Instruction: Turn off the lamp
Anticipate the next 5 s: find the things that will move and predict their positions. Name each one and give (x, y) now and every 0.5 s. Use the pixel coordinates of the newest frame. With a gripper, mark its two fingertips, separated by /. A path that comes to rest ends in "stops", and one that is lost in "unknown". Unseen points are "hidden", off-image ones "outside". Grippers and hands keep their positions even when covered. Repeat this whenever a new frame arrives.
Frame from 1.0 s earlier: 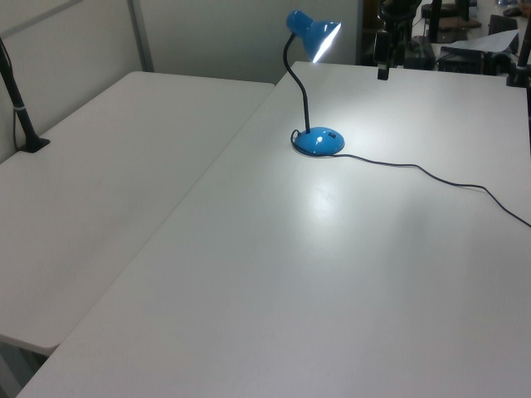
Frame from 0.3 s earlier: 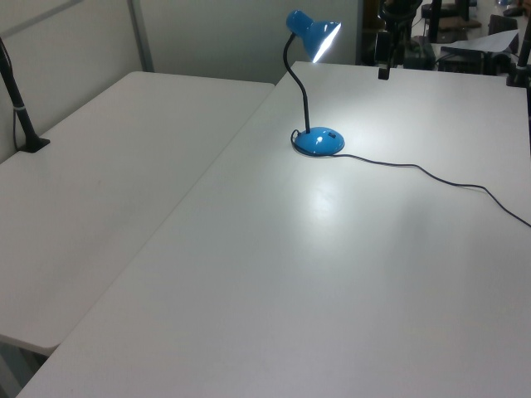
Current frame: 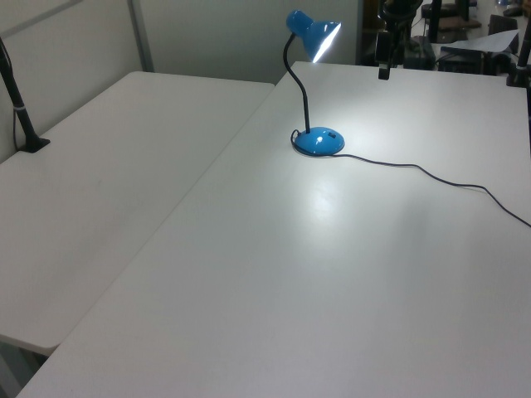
gripper: (397, 65)/(384, 79) (393, 74)/(388, 80) (391, 77)/(390, 78) (387, 83)/(387, 83) (371, 103)/(370, 103) (354, 121)/(354, 121) (348, 125)/(348, 125) (342, 128)/(342, 128) (339, 131)/(339, 131) (336, 132)/(336, 132) (336, 135)/(336, 135)

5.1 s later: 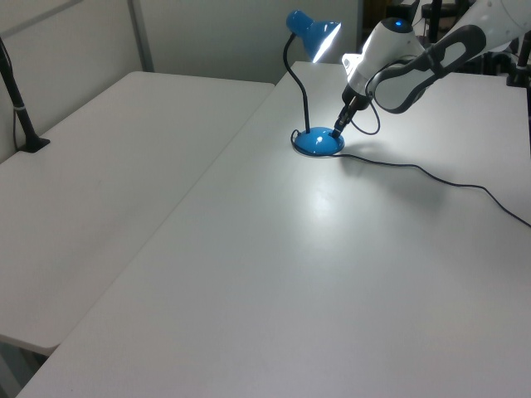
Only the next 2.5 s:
gripper: (336, 135)/(336, 135) (336, 136)/(336, 136) (347, 143)/(347, 143) (363, 126)/(363, 126) (384, 93)/(383, 100) (392, 71)/(386, 88)

